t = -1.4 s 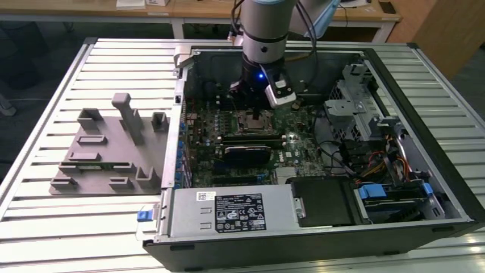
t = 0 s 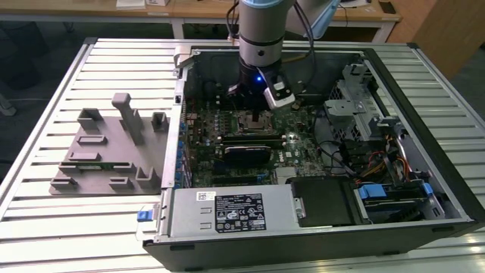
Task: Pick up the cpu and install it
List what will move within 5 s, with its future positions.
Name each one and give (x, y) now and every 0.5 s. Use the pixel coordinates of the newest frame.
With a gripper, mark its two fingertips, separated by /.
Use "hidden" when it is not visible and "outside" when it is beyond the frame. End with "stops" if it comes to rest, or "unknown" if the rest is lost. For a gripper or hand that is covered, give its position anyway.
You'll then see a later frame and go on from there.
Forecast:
metal CPU socket locking lever: (264, 121) (263, 121) (262, 122) (260, 124) (258, 126) stops
gripper: (254, 122)/(254, 122) (253, 123)/(253, 123) (252, 123)/(251, 123) (247, 124)/(247, 124) (246, 124)/(245, 124) (243, 125)/(242, 125) stops

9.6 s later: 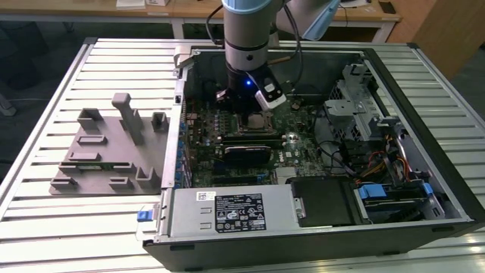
gripper: (243, 124)/(243, 124) (244, 122)/(243, 122) (244, 120)/(244, 120) (244, 120)/(244, 120) (249, 120)/(249, 120) (254, 120)/(254, 120) stops

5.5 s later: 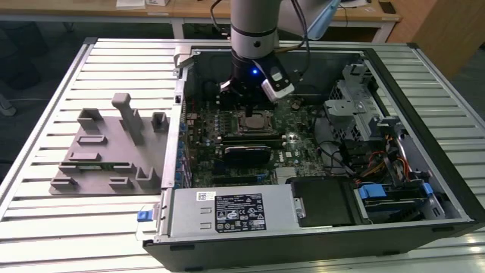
gripper: (247, 118)/(247, 118) (239, 118)/(239, 118) (233, 117)/(232, 117) (229, 114)/(229, 114) (226, 111)/(226, 111) (225, 108)/(225, 108) (225, 105)/(225, 105) (225, 103)/(225, 103) (225, 102)/(225, 102) stops

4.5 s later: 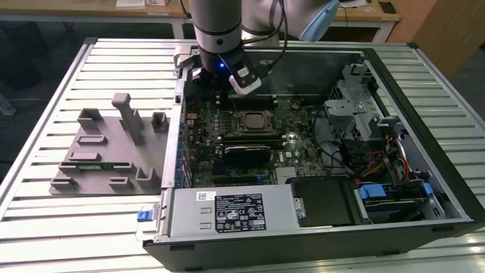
thin metal socket lever: (233, 102) (237, 103) (241, 104) (245, 105) (249, 105) stops
gripper: (225, 99)/(225, 99) (226, 99)/(226, 99) (231, 99)/(231, 99) (237, 99)/(236, 99) (239, 99)/(239, 99) (240, 99)/(240, 99) (243, 101)/(243, 101) (245, 102)/(244, 102) (246, 103)/(246, 103) (250, 105)/(250, 105) (253, 106)/(252, 106)

